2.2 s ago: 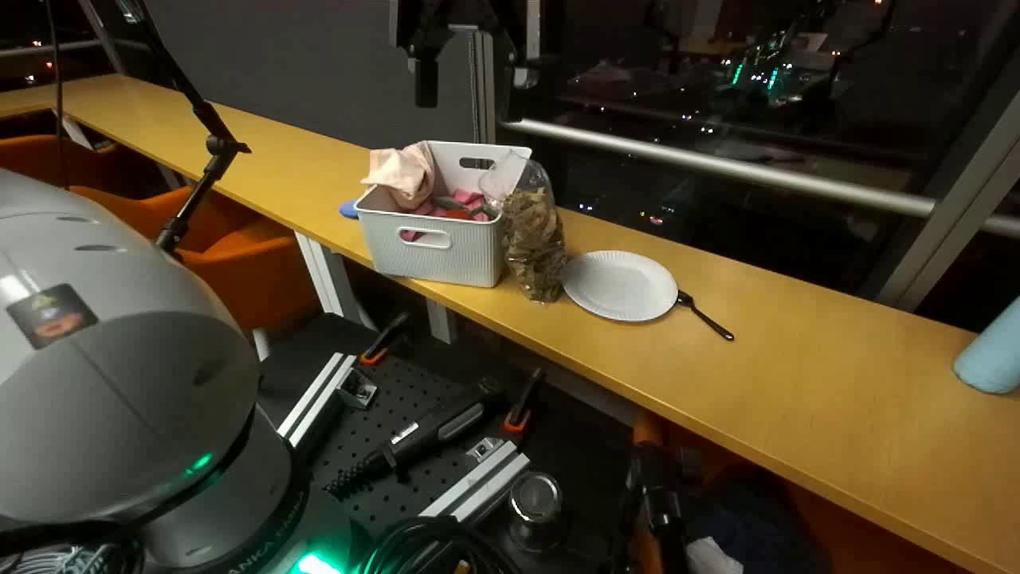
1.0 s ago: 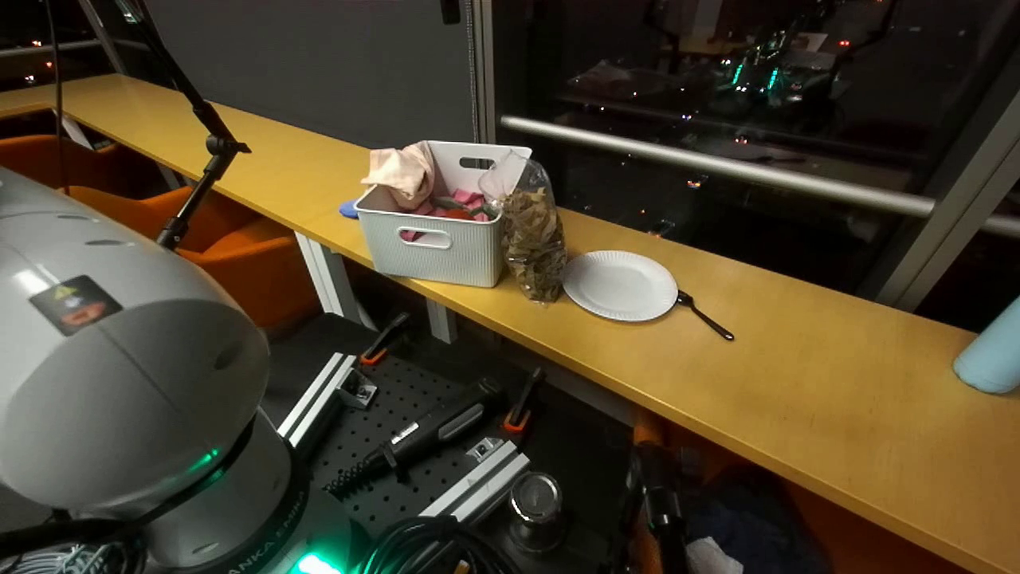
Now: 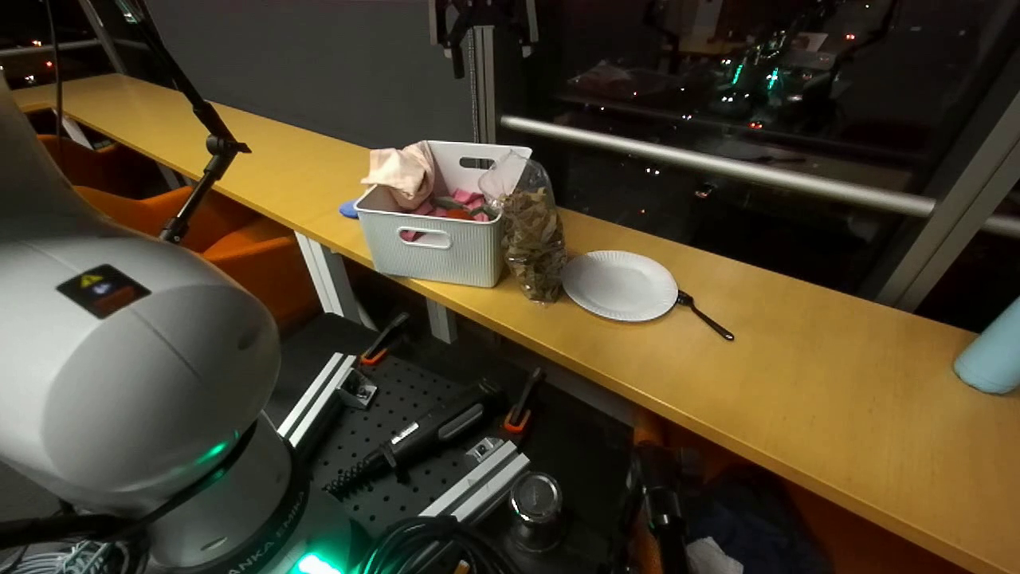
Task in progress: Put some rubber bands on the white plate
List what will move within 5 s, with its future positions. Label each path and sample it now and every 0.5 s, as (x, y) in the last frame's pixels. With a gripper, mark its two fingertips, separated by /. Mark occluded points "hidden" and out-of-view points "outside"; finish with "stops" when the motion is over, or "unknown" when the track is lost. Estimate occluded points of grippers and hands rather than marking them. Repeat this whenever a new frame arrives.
gripper: (522, 77)/(465, 79) (536, 113)/(483, 112) (536, 118)/(487, 117) (523, 128)/(504, 127) (522, 135)/(521, 135) (514, 166)/(514, 166) (512, 200)/(512, 200) (531, 206)/(516, 203) (545, 220)/(511, 211) (554, 233)/(521, 222) (562, 233)/(531, 221)

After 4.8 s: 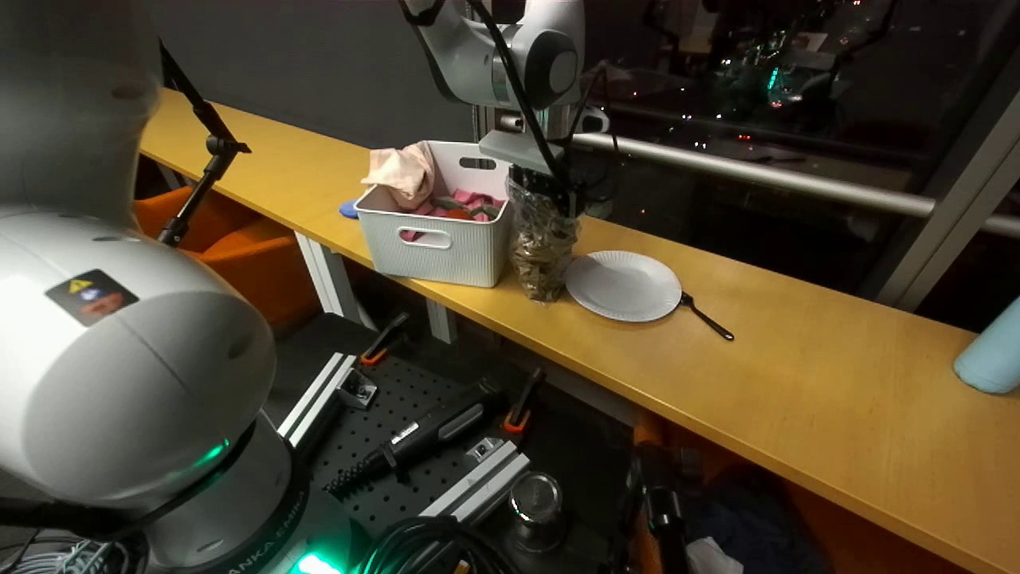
small clump of rubber bands: (543, 231) (542, 231) (542, 221) (542, 209) (547, 196) (568, 178) (593, 159) (619, 170) (625, 193) (621, 220) (619, 242)
larger clump of rubber bands: (542, 246) (542, 246) (542, 241) (542, 235) (544, 230) (552, 224) stops
gripper: (563, 234)/(528, 221) (555, 231)/(537, 224) (538, 225)/(535, 224) (530, 218)/(527, 217) (562, 198)/(559, 197) (584, 181)/(581, 180) (596, 158)/(593, 157) (626, 166)/(623, 164) (634, 180)/(632, 178) (622, 214)/(619, 212) (619, 243)/(616, 241)

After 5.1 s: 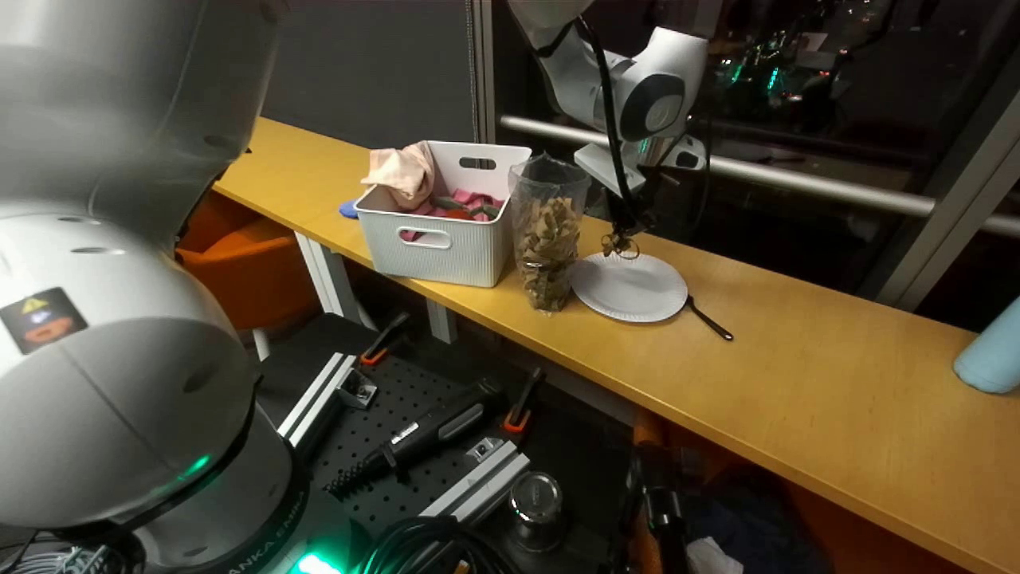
small clump of rubber bands: (620, 246) (614, 261) (609, 271) stops
gripper: (620, 246)/(617, 244) (628, 254)/(613, 242) (646, 258)/(615, 237) (667, 210)/(631, 193) (631, 141)/(597, 129) (581, 127)/(567, 123) (562, 159)/(562, 159) (549, 181)/(549, 181) (545, 202)/(545, 202) (553, 222)/(546, 219) (564, 228)/(550, 221)

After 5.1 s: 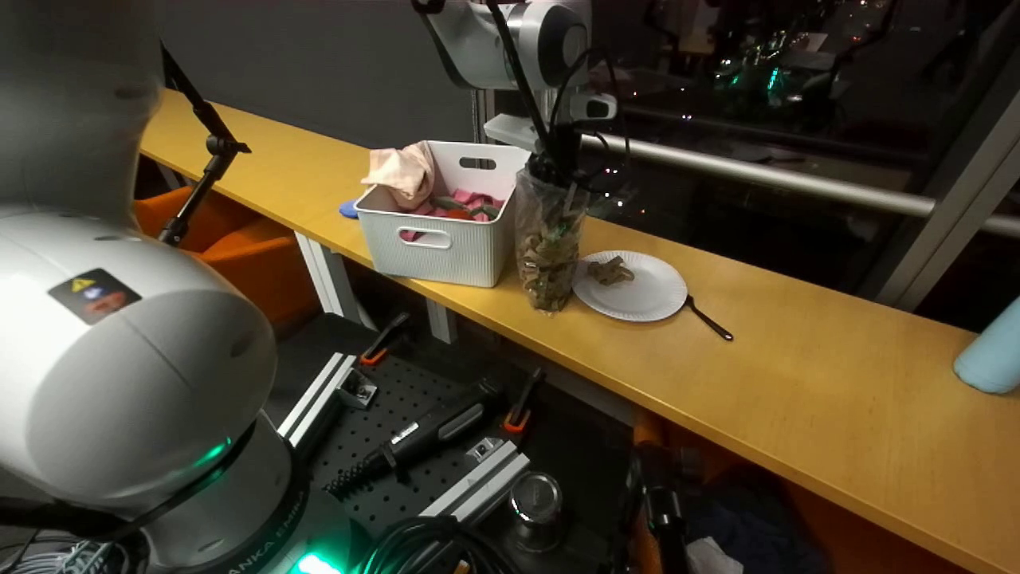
larger clump of rubber bands: (553, 230) (547, 236) (542, 242) (543, 238) (550, 216) (558, 193) (574, 172) (603, 159) (624, 163) (605, 207) (604, 238)
gripper: (565, 227)/(550, 220) (558, 228)/(540, 220) (551, 244)/(537, 237) (548, 239)/(544, 237) (557, 222)/(553, 220) (572, 193)/(568, 191) (580, 168)/(576, 166) (620, 152)/(615, 150) (636, 157)/(632, 154) (613, 204)/(609, 201) (609, 245)/(606, 242)

